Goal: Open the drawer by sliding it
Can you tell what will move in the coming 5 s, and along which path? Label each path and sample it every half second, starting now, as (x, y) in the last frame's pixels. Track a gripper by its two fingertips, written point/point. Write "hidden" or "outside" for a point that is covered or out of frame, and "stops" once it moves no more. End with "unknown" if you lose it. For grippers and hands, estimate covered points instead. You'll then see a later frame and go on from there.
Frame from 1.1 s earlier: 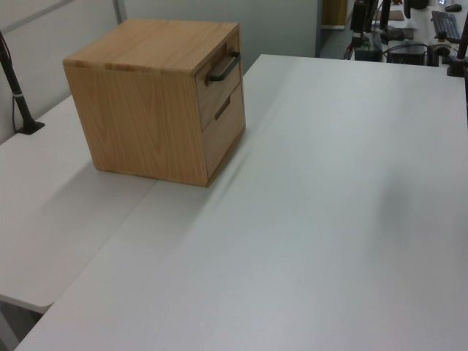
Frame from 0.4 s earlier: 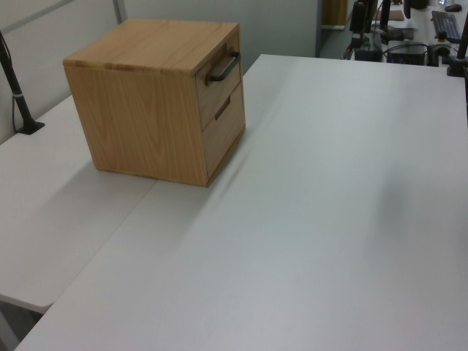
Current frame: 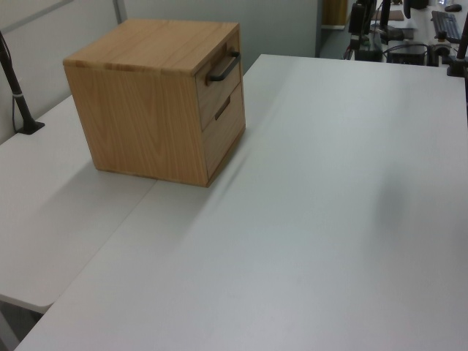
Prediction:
wooden drawer with black handle: (180, 79) (180, 79) (180, 79) (180, 79) (180, 79) (180, 79) (188, 80) (221, 82) (260, 86) (272, 87) (272, 87)
gripper: (363, 35)/(354, 50) (336, 31)/(310, 32) (282, 51)/(256, 33) (247, 48)/(237, 40) (241, 63)/(231, 54) (233, 69)/(227, 64) (234, 68)/(229, 64) (289, 71)/(283, 70) (330, 72)/(324, 72) (347, 63)/(330, 64) (370, 28)/(340, 29)

